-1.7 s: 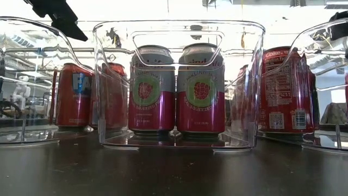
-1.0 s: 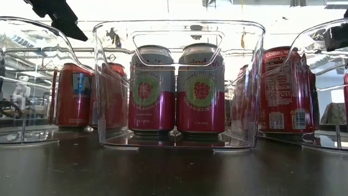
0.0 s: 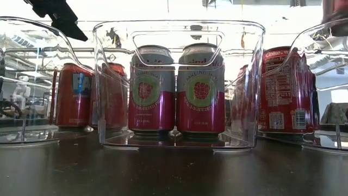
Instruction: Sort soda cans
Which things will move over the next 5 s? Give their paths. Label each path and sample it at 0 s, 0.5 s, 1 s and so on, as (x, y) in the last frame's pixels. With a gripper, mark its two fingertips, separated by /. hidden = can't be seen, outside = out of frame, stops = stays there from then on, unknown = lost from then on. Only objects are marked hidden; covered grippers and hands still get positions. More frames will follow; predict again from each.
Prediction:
red and black Coca-Cola can: (338, 11) (333, 44) (328, 77) (329, 84) (329, 92) stops
robot's left gripper: (88, 40)/(77, 20) (88, 40)/(77, 20) (88, 40)/(78, 20) (88, 40)/(77, 20) (88, 40)/(78, 20) (88, 40)/(78, 20) (88, 40)/(79, 21) (90, 41)/(83, 25) (92, 41)/(92, 31) (93, 40)/(92, 33) (94, 40)/(94, 35)
robot's right gripper: outside (338, 29)/(327, 44) (325, 75)/(322, 84) (321, 88)/(320, 98) (327, 65)/(323, 83) (326, 42)/(328, 54) (295, 56)/(319, 57) (264, 61)/(287, 62) (254, 67)/(274, 67) (245, 65)/(267, 68) (249, 70)/(273, 71)

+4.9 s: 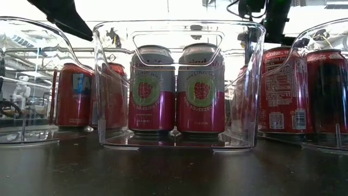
red Fanta can: hidden hidden hidden hidden hidden (188, 26) (172, 27) (168, 26) stops
robot's left gripper: (94, 40)/(94, 35) (94, 41)/(95, 37) (94, 41)/(95, 37) (94, 41)/(95, 37) (94, 41)/(95, 37) (95, 39)/(95, 38) (104, 26)/(108, 18) (110, 14)/outside (131, 21)/(134, 0) (157, 15)/outside (167, 20)/(172, 1)
robot's right gripper: (249, 68)/(274, 70) (251, 81)/(279, 80) (248, 99)/(276, 101) (255, 102)/(276, 102) (235, 75)/(253, 79) (185, 14)/(198, 27) (165, 12)/(178, 26) (163, 13)/(176, 26) (160, 8)/(173, 23) (161, 5)/(172, 22) (164, 7)/(174, 24)

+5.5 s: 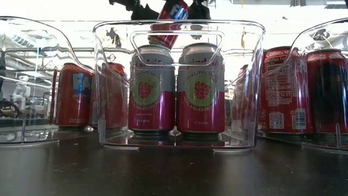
red Fanta can: (169, 25) (172, 26) (178, 29) (174, 28) (170, 27) (165, 27) (159, 26) (156, 23) stops
robot's left gripper: (169, 17)/outside (167, 21)/(170, 1) (167, 21)/outside (166, 21)/outside (165, 23)/(170, 3) (159, 26)/(169, 15) (160, 22)/(170, 11) stops
robot's right gripper: (165, 10)/(174, 26) (171, 15)/(180, 30) (176, 14)/(180, 28) (179, 16)/(181, 29) (170, 12)/(178, 28) (159, 8)/(172, 27) (153, 9)/(166, 28) stops

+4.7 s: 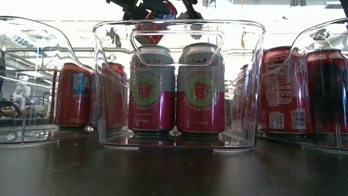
red Fanta can: (156, 23) (156, 23) (156, 23) (156, 23) (153, 15) hidden hidden hidden (51, 31) (48, 36) (46, 41)
robot's left gripper: (161, 20)/(170, 11) (162, 20)/(170, 10) (161, 19)/(170, 10) (162, 20)/(170, 9) (161, 21)/(171, 5) outside outside outside (78, 33)/outside (74, 35)/outside (71, 30)/outside
robot's right gripper: (152, 8)/(165, 27) (152, 7)/(165, 26) (150, 4)/(165, 28) outside/(171, 20) outside/(196, 16) outside/(212, 15) outside/(216, 10) outside outside outside/(165, 28) outside

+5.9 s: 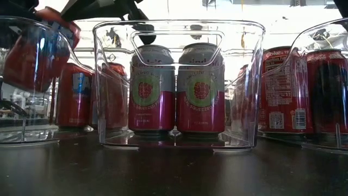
red Fanta can: (42, 51) (42, 56) (41, 61) (41, 66) (41, 65) (41, 64) (42, 65) (54, 81) (60, 87) stops
robot's left gripper: (70, 43)/(38, 14) (71, 57)/(41, 36) (71, 58)/(41, 36) (72, 58)/(43, 37) (72, 56)/(43, 34) (72, 55)/(44, 32) (72, 55)/(42, 31) (71, 58)/(35, 32) (72, 59)/(35, 32) (74, 44)/(37, 8) (81, 7)/outside
robot's right gripper: (66, 15)/(66, 15) (75, 30)/(75, 30) (80, 38)/(80, 38) (68, 49)/(68, 49) (74, 53)/(74, 53) (70, 47)/(70, 47) (71, 48)/(71, 48) (74, 50)/(74, 50) (75, 50)/(75, 50) (107, 24)/(108, 24) (211, 17)/(211, 17)

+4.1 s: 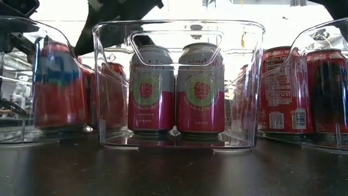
pink and silver sparkling water can: hidden hidden hidden hidden hidden hidden hidden hidden hidden (229, 45) (190, 51)
robot's left gripper: (73, 55)/(35, 26) (75, 35)/outside (84, 10)/outside (95, 27)/(89, 5) (97, 29)/(102, 17) (97, 33)/(105, 23) stops
robot's right gripper: (78, 49)/(78, 49) (126, 19)/(126, 19) (226, 19)/(226, 19) (243, 44)/(248, 45) (271, 61)/(283, 61) (261, 76)/(280, 74) (256, 94)/(276, 91) (259, 99)/(275, 98) (256, 88)/(271, 89) (222, 45)/(233, 55) (178, 35)/(188, 45)

